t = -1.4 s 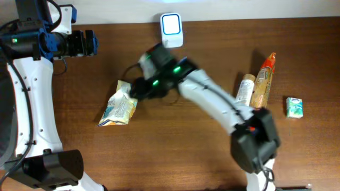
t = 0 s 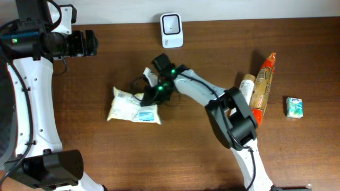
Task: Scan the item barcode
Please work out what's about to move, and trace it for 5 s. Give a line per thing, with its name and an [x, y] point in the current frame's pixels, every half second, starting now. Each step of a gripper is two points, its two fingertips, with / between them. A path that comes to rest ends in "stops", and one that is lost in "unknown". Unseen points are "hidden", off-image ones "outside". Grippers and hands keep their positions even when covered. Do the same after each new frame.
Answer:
pale yellow snack bag: [134, 107] [175, 76] [199, 38] [195, 20] [190, 21] [205, 31] [228, 78] [225, 107] [217, 108] stops
robot's right gripper: [140, 105]/[141, 104] [196, 68]/[197, 67] [204, 22]/[204, 22] [190, 12]/[190, 12] [187, 18]/[187, 18] [207, 7]/[207, 7] [249, 94]/[250, 94] [254, 84]/[278, 89] [240, 94]/[275, 93] [270, 89]/[306, 91] [245, 113]/[272, 112]

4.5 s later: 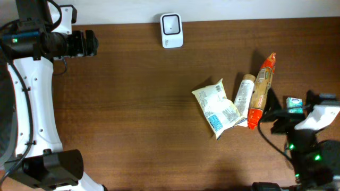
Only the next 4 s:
robot's left gripper: [67, 44]/[97, 42] [67, 44]/[97, 42] [67, 44]/[97, 42] [61, 56]/[95, 57] [84, 113]/[115, 116] [85, 120]/[115, 122] stops
robot's right gripper: [270, 89]/[306, 91] [245, 113]/[272, 112] stops

